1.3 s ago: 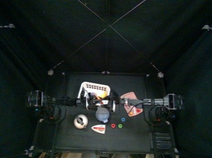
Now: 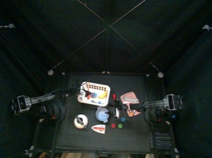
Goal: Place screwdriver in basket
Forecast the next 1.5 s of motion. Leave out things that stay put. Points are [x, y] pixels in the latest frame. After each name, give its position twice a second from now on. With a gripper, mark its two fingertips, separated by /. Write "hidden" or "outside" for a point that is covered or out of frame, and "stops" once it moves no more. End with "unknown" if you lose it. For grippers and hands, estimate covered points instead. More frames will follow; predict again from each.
light blue toy piece: [95, 95] [95, 95] [95, 95] [100, 94]
left gripper: [91, 93]/[91, 93] [90, 96]/[89, 93] stops

